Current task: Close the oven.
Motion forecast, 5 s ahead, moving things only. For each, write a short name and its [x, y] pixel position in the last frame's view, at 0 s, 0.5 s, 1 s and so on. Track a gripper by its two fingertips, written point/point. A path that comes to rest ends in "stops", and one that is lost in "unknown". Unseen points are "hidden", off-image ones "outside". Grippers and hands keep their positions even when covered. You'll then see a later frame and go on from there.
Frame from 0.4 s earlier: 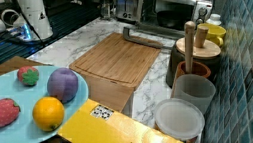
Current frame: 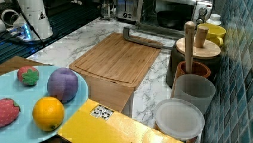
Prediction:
toaster oven door: [155, 35] [155, 35] [155, 35] [155, 35] [155, 35] [155, 35] [155, 35] [155, 34] [155, 34] [156, 30] [157, 26]
robot gripper: outside outside outside [128, 34]/[139, 36] [132, 36]/[140, 38] [136, 39]/[142, 39] [139, 40]/[143, 40] [139, 39]/[142, 40] [139, 38]/[142, 39] [144, 32]/[147, 33] [149, 25]/[152, 26]

